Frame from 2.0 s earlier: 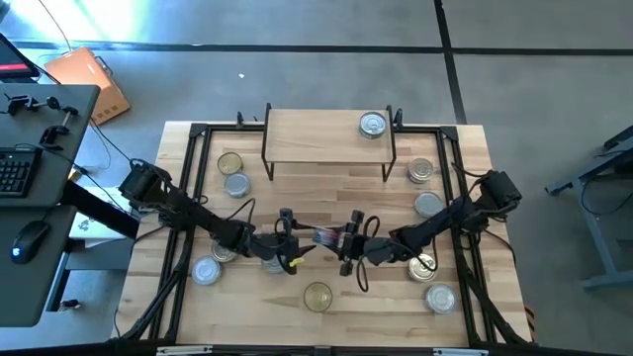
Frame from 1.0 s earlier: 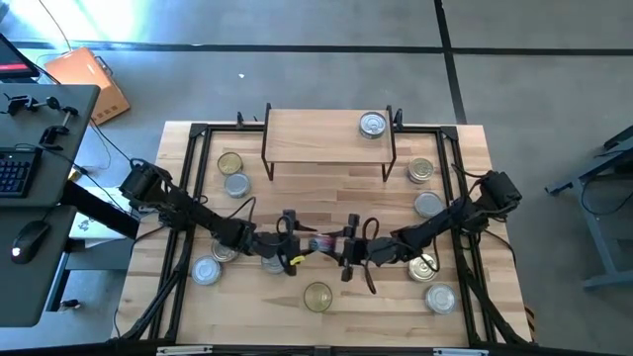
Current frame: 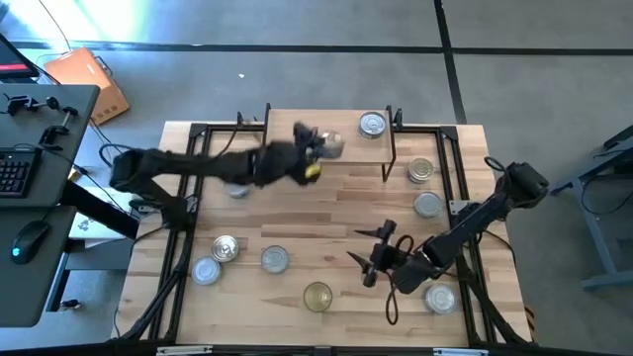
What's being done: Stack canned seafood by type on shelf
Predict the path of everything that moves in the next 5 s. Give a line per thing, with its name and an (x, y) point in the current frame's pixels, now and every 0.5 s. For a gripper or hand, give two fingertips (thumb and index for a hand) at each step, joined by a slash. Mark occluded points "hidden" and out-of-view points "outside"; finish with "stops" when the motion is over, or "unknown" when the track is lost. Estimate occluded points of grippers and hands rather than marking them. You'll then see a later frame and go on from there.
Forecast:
gold-topped can with pink label: (329, 145) (327, 136) (324, 135) (322, 136) (327, 133) (322, 124) stops
human hand on the left: outside (261, 354)/(253, 351) (250, 353)/(239, 350) outside (284, 350)/(260, 349) (286, 347)/(265, 343) (288, 345)/(267, 339) (286, 340)/(265, 336) outside outside outside
robot's left gripper: (324, 137)/(323, 147) (325, 123)/(321, 136) (317, 121)/(311, 137) (311, 128)/(308, 148) (323, 134)/(321, 143) (324, 130)/(324, 131) (326, 134)/(326, 134) (324, 124)/(323, 132) (306, 117)/(306, 126) (309, 140)/(310, 149) (311, 156)/(312, 166)
robot's right gripper: (347, 250)/(355, 231) (349, 249)/(357, 231) (349, 249)/(357, 230) (348, 245)/(357, 227) (346, 242)/(354, 224) (346, 242)/(354, 224) (346, 242)/(355, 224) (345, 231)/(354, 213) (356, 156)/(360, 150) (368, 131)/(368, 131) (367, 124)/(367, 124)

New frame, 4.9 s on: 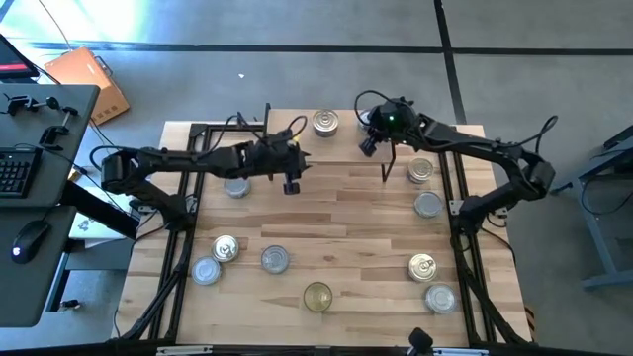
robot's left gripper: (310, 154)/(311, 163) (314, 151)/(315, 160) (319, 124)/(320, 128) (328, 119)/(328, 120) (325, 115)/(325, 115) (315, 191)/(315, 192) (290, 255)/(290, 256) (280, 261)/(280, 263) (283, 256)/(283, 268) (265, 232)/(268, 240) (243, 195)/(248, 200)
robot's right gripper: (365, 127)/(365, 127) (349, 143)/(349, 143) (346, 203)/(346, 203) (346, 201)/(346, 201) (343, 199)/(343, 199) (342, 227)/(342, 227) (333, 265)/(333, 265) (309, 271)/(308, 259) (325, 255)/(326, 243) stops

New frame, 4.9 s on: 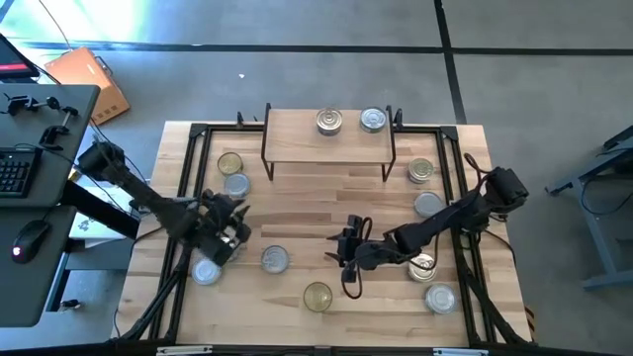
gray-topped can with blue label: (236, 185) (236, 185) (238, 185) (251, 202) (268, 227) (267, 228) (277, 225) (284, 230) (286, 229) (283, 221) (282, 217)
robot's left gripper: (245, 200)/(250, 204) (237, 184)/(245, 189) (242, 180)/(249, 185) (262, 213)/(262, 214) (278, 236)/(278, 236) (262, 239)/(261, 245) (270, 235)/(270, 236) (280, 239)/(280, 239) (285, 234)/(285, 234) (289, 231)/(289, 231) (287, 226)/(287, 226)
robot's right gripper: (326, 251)/(327, 239) (326, 252)/(328, 240) (326, 253)/(328, 240) (328, 257)/(329, 245) (327, 258)/(328, 246) (326, 253)/(327, 240) (325, 253)/(326, 241) (325, 253)/(326, 241) (312, 250)/(309, 236) (292, 234)/(290, 220) (296, 225)/(296, 222)

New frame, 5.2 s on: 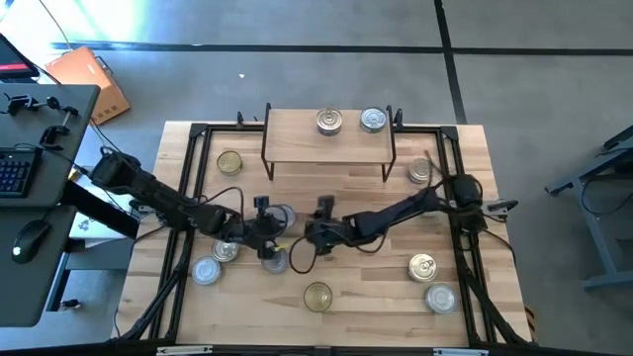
gray-topped can with blue label: (282, 217) (283, 215) (291, 217) (300, 220) (309, 222) (311, 229) (310, 233) (310, 233) (312, 233) (316, 234) (313, 226)
robot's left gripper: (286, 221)/(286, 224) (296, 219)/(297, 229) (301, 236)/(298, 243) (303, 233)/(301, 239) (306, 235)/(306, 235) (310, 234)/(310, 234) (310, 234)/(310, 234) (308, 229)/(307, 237) (299, 227)/(296, 240) (307, 231)/(304, 240) (311, 240)/(308, 246)
robot's right gripper: (310, 219)/(310, 213) (334, 220)/(335, 213) (338, 226)/(340, 219) (341, 227)/(343, 219) (369, 230)/(372, 223) (373, 231)/(377, 225) (356, 233)/(358, 226) (321, 242)/(321, 228) (320, 242)/(319, 228) (322, 249)/(319, 239) (317, 239)/(317, 237)

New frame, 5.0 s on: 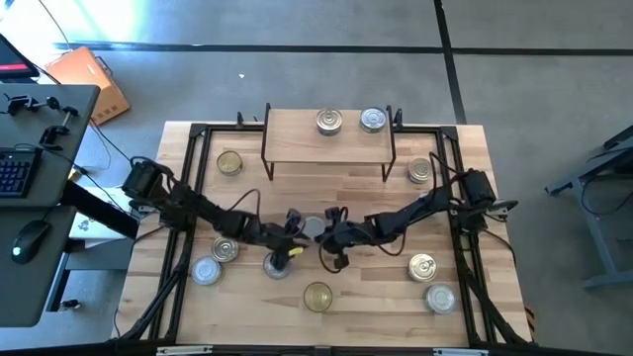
gray-topped can with blue label: (313, 227) (315, 220) (315, 219) (315, 218) (313, 217) (310, 218) (310, 218) (310, 219) (310, 202) (304, 170) (291, 140)
robot's left gripper: (310, 239)/(308, 245) (313, 225)/(309, 235) (311, 223)/(308, 233) (304, 227)/(301, 237) (306, 226)/(303, 235) (308, 220)/(306, 229) (304, 216)/(302, 225) (303, 215)/(302, 223) (303, 209)/(303, 216) (297, 139)/(297, 147) (284, 121)/(283, 133)
robot's right gripper: (317, 239)/(317, 238) (314, 230)/(314, 230) (315, 233)/(315, 230) (316, 230)/(315, 225) (311, 226)/(311, 226) (305, 225)/(305, 225) (306, 221)/(306, 221) (305, 221)/(305, 221) (341, 225)/(341, 225) (362, 236)/(362, 236) (362, 231)/(362, 231)

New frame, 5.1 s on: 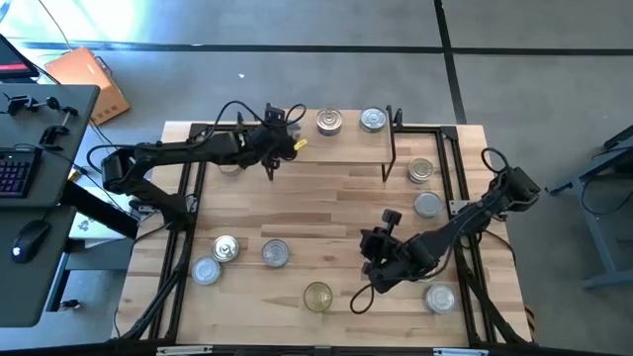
shiny silver pull-tab can: (226, 248) (226, 248) (226, 248) (226, 248) (226, 248) (226, 248) (226, 248) hidden hidden hidden (270, 233)
robot's left gripper: (286, 122)/(285, 135) (288, 129)/(287, 144) (289, 125)/(290, 133) (288, 118)/(288, 119) (290, 129)/(290, 131) (294, 214)/(294, 214) (286, 241)/(286, 241) (243, 250)/(243, 250) (248, 232)/(248, 232) (279, 225)/(279, 225) (283, 214)/(283, 214)
robot's right gripper: (362, 230)/(362, 230) (362, 230)/(362, 230) (361, 226)/(361, 226) (361, 225)/(361, 225) (353, 235)/(353, 235) (336, 244)/(336, 244) (322, 267)/(321, 263) (317, 258)/(317, 248) (316, 255)/(315, 245) (314, 249)/(314, 239) (312, 246)/(312, 236)

